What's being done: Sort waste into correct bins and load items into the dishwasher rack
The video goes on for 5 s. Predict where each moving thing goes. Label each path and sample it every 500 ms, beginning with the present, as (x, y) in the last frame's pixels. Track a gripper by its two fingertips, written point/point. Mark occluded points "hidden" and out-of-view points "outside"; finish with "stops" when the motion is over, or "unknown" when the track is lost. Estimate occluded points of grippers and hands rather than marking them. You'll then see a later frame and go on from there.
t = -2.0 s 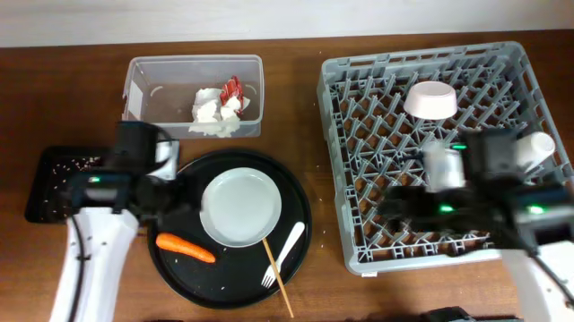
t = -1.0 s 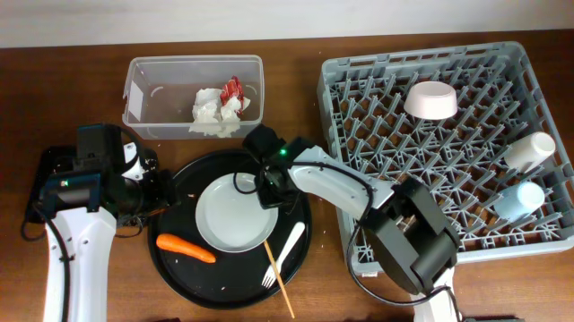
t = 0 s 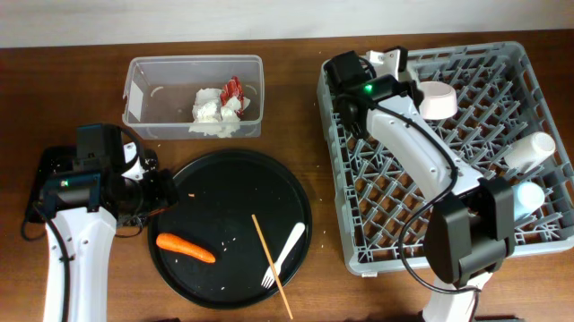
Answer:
white plate: (399, 82) (390, 94) (382, 106) (373, 118) stops
orange carrot: (185, 248) (185, 248) (186, 248) (187, 248) (127, 224) (81, 206) (87, 210) stops
wooden chopstick: (273, 267) (273, 267) (273, 267) (274, 267) (275, 267) (275, 267) (275, 267) (275, 267) (274, 267) (327, 218) (350, 193)
robot's left gripper: (139, 208)/(177, 193) (139, 208)/(177, 193) (179, 271)/(210, 242) (188, 260)/(200, 246) (162, 204)/(168, 199) (82, 210)/(86, 203) (91, 213)/(104, 186) (166, 223)/(202, 210) stops
robot's right gripper: (418, 97)/(420, 97) (362, 120)/(398, 114) (450, 156)/(497, 172) (449, 161)/(496, 176) (449, 162)/(496, 178) (449, 165)/(496, 180) (439, 165)/(492, 181) (303, 213)/(346, 197) (258, 261)/(280, 249) (306, 194)/(307, 194) (349, 174)/(357, 173)

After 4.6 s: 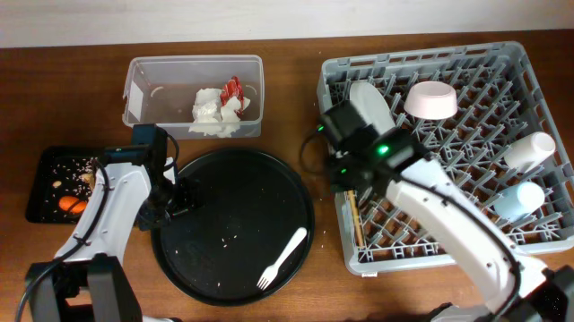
white plastic fork: (282, 259) (282, 259) (282, 259) (282, 259) (282, 259) hidden hidden (352, 181) stops
robot's left gripper: (164, 224)/(202, 210) (164, 224)/(202, 210) (164, 223)/(202, 209) (164, 223)/(202, 209) (164, 223)/(202, 209) (164, 223)/(202, 209) (164, 223)/(202, 209) (166, 222)/(205, 209) (172, 207)/(219, 205) (150, 226)/(199, 216) (150, 226)/(199, 216)
robot's right gripper: (345, 174)/(345, 174) (347, 175)/(364, 172) (284, 227)/(310, 226) (260, 268)/(284, 270) (269, 271)/(282, 272) (306, 239)/(306, 239) (359, 192)/(359, 191) (367, 173)/(405, 172) (411, 186)/(457, 191) (428, 215)/(481, 217) (414, 211)/(466, 203)

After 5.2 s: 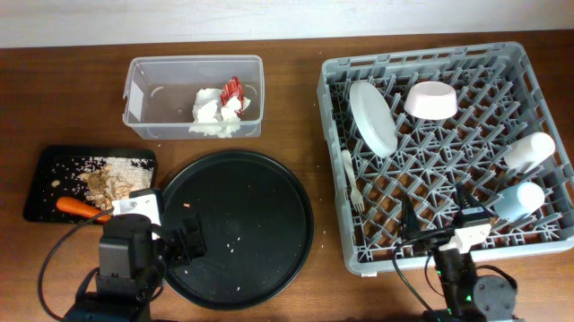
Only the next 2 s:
robot's left gripper: (149, 226)/(198, 216) (149, 226)/(198, 216) (145, 225)/(193, 215) (155, 201)/(205, 206) (156, 202)/(205, 207)
robot's right gripper: (405, 193)/(456, 184) (396, 198)/(443, 192) stops

